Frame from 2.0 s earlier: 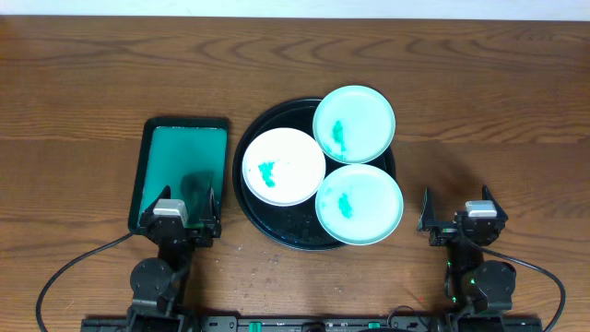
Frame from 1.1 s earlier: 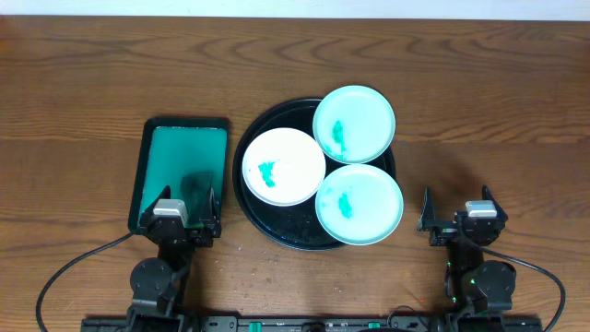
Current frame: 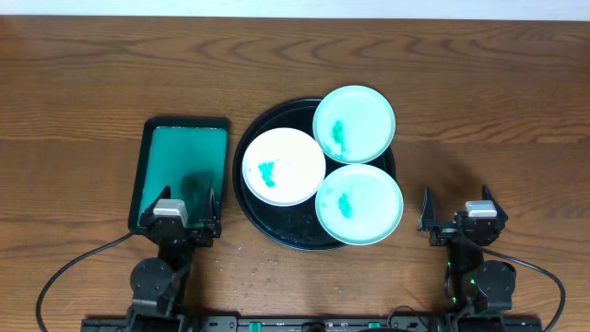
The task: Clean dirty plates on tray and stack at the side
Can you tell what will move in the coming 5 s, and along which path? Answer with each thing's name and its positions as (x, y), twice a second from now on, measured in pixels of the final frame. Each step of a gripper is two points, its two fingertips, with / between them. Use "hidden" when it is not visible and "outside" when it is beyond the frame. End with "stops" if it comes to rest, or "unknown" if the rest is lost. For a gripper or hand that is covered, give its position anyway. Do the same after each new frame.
robot's left gripper: (172, 189)/(210, 190) (179, 194)/(217, 197) (167, 195)/(209, 194) (181, 202)/(224, 198) (187, 201)/(229, 196) (187, 200)/(229, 196) (188, 195)/(230, 190) (189, 193)/(230, 189) (190, 189)/(231, 185) (187, 187)/(229, 183) (167, 176)/(210, 169)
robot's right gripper: (429, 188)/(481, 188) (429, 188)/(481, 188) (429, 189)/(481, 188) (429, 189)/(481, 188) (429, 189)/(481, 188) (413, 190)/(463, 181) (401, 165)/(446, 154) (346, 139)/(388, 129) (337, 159)/(376, 151) (315, 159)/(357, 140) (301, 151)/(347, 151)

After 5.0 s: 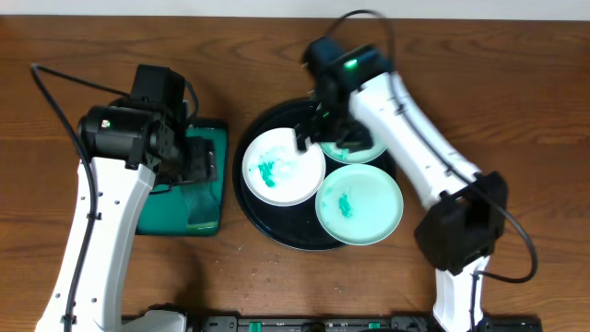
robot's left gripper: (167, 176)/(210, 169) (147, 175)/(200, 160) (151, 178)/(203, 163) (152, 179)/(203, 164) (154, 179)/(205, 164) (155, 179)/(206, 164) (173, 190)/(210, 179) (179, 210)/(212, 199) (186, 211)/(214, 202) (183, 202)/(211, 193) (201, 194)/(203, 193)
robot's right gripper: (301, 151)/(347, 151) (321, 146)/(362, 139) (315, 167)/(343, 162) (307, 162)/(329, 164) (312, 159)/(330, 162) (321, 167)/(321, 167) (321, 169)/(321, 169) stops

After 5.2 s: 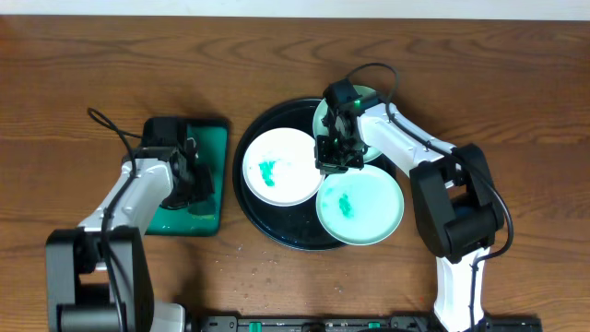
green sponge: (199, 191) (187, 169) (185, 170) (189, 187) (176, 174) (179, 171) (190, 177) (204, 169) (253, 161) (270, 166) (289, 172)
robot's left gripper: (201, 193)/(203, 192) (185, 167)/(187, 166) (179, 171)/(182, 170) (189, 202)/(191, 201) (174, 174)/(176, 173) (158, 164)/(161, 163) (192, 186)/(194, 185) (200, 164)/(203, 163) (255, 161)/(257, 161) (263, 165)/(265, 164) (302, 176)/(304, 175)

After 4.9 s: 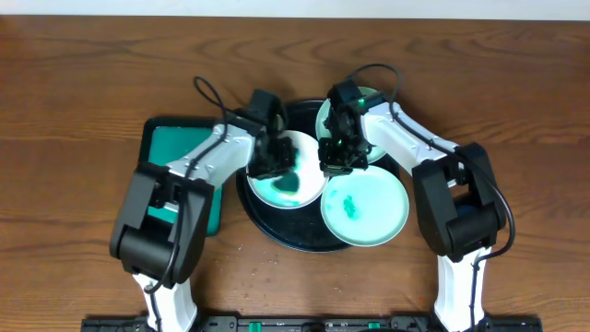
white plate: (288, 170) (288, 170) (288, 170) (288, 172) (289, 174) (289, 173) (289, 172) (289, 174) (289, 175) (290, 179) (290, 182)
green sponge: (284, 171) (288, 172) (260, 166) (275, 173) (289, 180) (287, 174) (273, 160) (280, 144) (293, 154) (295, 168) (278, 179)
robot's left gripper: (290, 172)/(292, 172) (301, 172)/(303, 171) (255, 170)/(257, 169) (269, 171)/(271, 170) (310, 175)/(312, 175) (283, 184)/(285, 184) (266, 160)/(268, 160) (270, 134)/(273, 134) (293, 152)/(295, 153) (300, 170)/(302, 170) (277, 183)/(280, 184)

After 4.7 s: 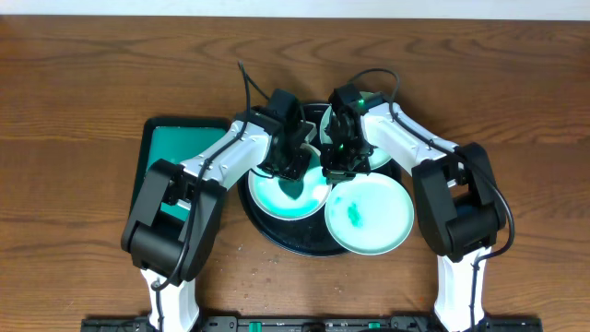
white plate: (290, 181) (289, 183) (289, 182) (289, 181) (289, 181) (289, 181) (289, 181) (289, 181) (288, 178) (300, 176) (298, 163)
green sponge: (293, 174) (268, 182) (239, 170) (209, 159) (194, 164) (189, 175) (185, 184) stops
robot's left gripper: (300, 176)/(302, 177) (265, 183)/(268, 183) (252, 148)/(254, 148) (207, 153)/(209, 152) (183, 181)/(185, 180) (178, 189)/(200, 180) (168, 170)/(200, 155) (160, 191)/(199, 178) (158, 203)/(198, 190) (158, 210)/(198, 196) (158, 212)/(198, 198)
robot's right gripper: (329, 183)/(329, 183) (329, 184)/(329, 184) (328, 184)/(328, 184) (328, 185)/(328, 185) (328, 185)/(328, 185) (328, 185)/(328, 185) (328, 185)/(328, 185) (327, 184)/(327, 184) (325, 180)/(325, 180) (345, 173)/(345, 173) (337, 176)/(337, 176)

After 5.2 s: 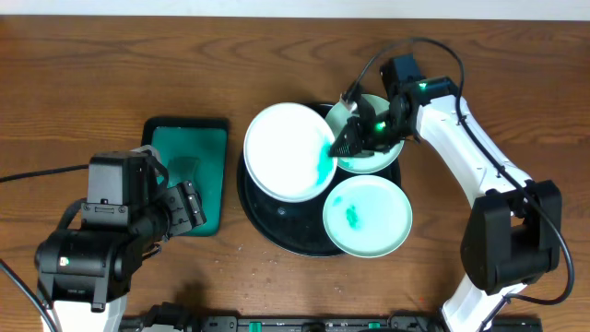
white plate: (290, 152) (306, 146) (322, 140) hidden (324, 142) (323, 139) (318, 148) (321, 150) (408, 108) (503, 140) (495, 149)
robot's right gripper: (330, 155)/(330, 155) (358, 143)/(358, 143) (366, 125)/(366, 125) (363, 117)/(363, 117) (340, 122)/(340, 122) (341, 119)/(341, 119) (337, 129)/(337, 129) (343, 137)/(343, 137) (464, 116)/(464, 116) (532, 179)/(532, 179) (515, 174)/(520, 185)

